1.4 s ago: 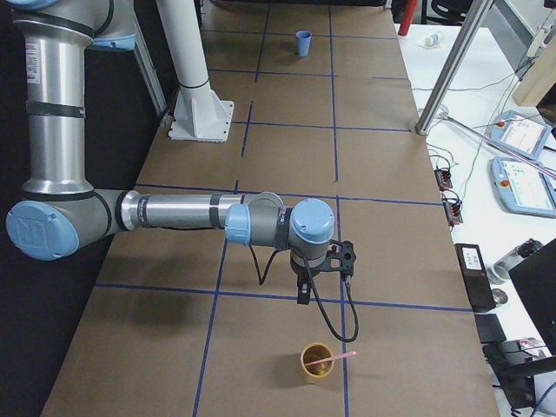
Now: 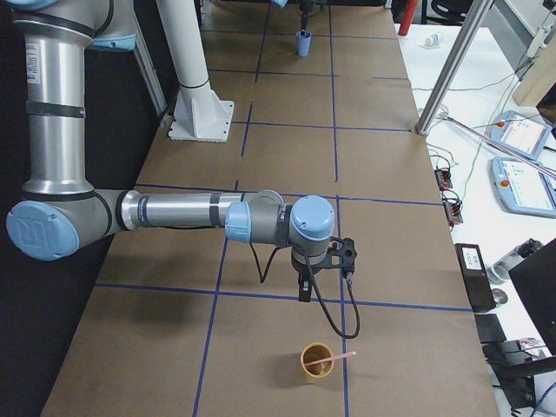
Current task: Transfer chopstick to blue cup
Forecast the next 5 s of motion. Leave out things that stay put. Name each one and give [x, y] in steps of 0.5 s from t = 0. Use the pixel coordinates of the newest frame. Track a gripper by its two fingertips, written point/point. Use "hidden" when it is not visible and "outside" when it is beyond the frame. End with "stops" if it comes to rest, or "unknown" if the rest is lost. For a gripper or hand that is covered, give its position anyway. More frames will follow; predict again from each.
blue cup: [303, 43] [305, 43] [306, 44] [308, 49] [310, 66] [309, 100] [308, 112] stops
robot's left gripper: [303, 30]/[302, 36] [303, 33]/[302, 38] [305, 36]/[305, 36] [311, 29]/[311, 29] [307, 59]/[307, 59] [308, 93]/[308, 93] [307, 103]/[307, 104] [305, 103]/[306, 107] [309, 89]/[312, 97] [309, 65]/[310, 73] [312, 54]/[312, 62]
robot's right gripper: [306, 263]/[304, 295] [307, 262]/[305, 294] [307, 262]/[305, 293] [309, 260]/[306, 291] [311, 256]/[308, 288] [315, 248]/[313, 280] [315, 247]/[313, 278] [315, 247]/[313, 279] [315, 247]/[312, 279] [312, 259]/[310, 292] [317, 301]/[315, 337]

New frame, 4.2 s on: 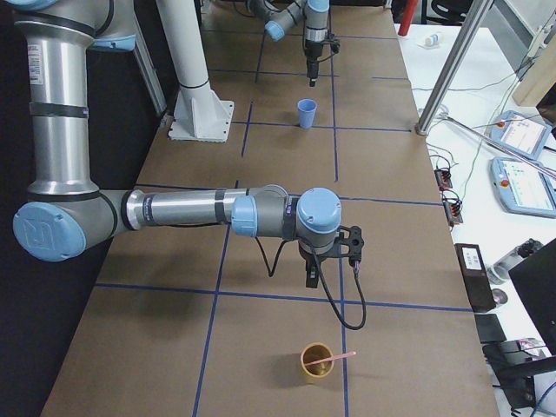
pink chopstick: [330, 359] [330, 359] [330, 359] [330, 359] [330, 359] [330, 359] [330, 359] [332, 358] [335, 356] [339, 342] [342, 325]
robot's left gripper: [309, 79]/[312, 87] [311, 59]/[311, 68] [312, 51]/[312, 60] stops
robot's right gripper: [314, 248]/[312, 280] [312, 274]/[309, 308] [322, 314]/[322, 351] [337, 330]/[337, 368] [342, 327]/[343, 364] [342, 330]/[343, 366] [343, 336]/[344, 370] [346, 345]/[346, 362] [353, 353]/[353, 356] [355, 350]/[355, 355] [358, 337]/[358, 341]

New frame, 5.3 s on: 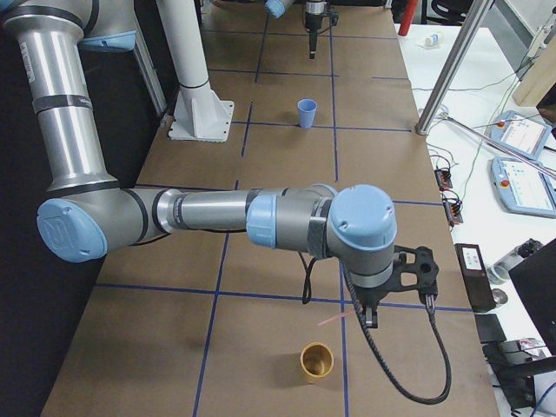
pink chopstick: [345, 315] [371, 228] [368, 170] [359, 123] [348, 108] [336, 94] [325, 82] [322, 88] [319, 95] [316, 100] [316, 100]
robot's left gripper: [312, 52]/[312, 60] [316, 45]/[314, 53] [330, 22]/[325, 31] [339, 2]/[332, 12] outside/[330, 6] outside/[329, 7] outside/[329, 7] outside/[330, 7] outside/[330, 8] outside/[329, 8] outside/[326, 2]
robot's right gripper: [371, 306]/[371, 310] [403, 218]/[403, 221] [399, 149]/[399, 151] [381, 102]/[381, 104] [360, 70]/[360, 71] [351, 57]/[351, 59] [337, 62]/[337, 63] [325, 71]/[325, 72] [323, 71]/[323, 76] [324, 63]/[325, 76] [340, 83]/[342, 100]

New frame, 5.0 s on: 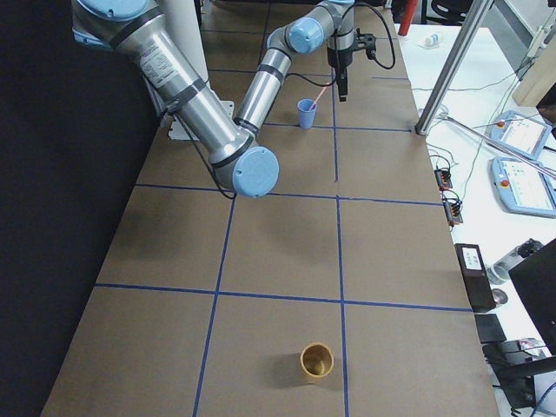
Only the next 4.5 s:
robot's left gripper: outside/[325, 2] outside outside outside/[316, 1] outside/[311, 1] stops
robot's right gripper: [341, 86]/[344, 104] [352, 150]/[358, 173] [332, 209]/[335, 236] [314, 248]/[314, 277] [311, 253]/[309, 283] stops

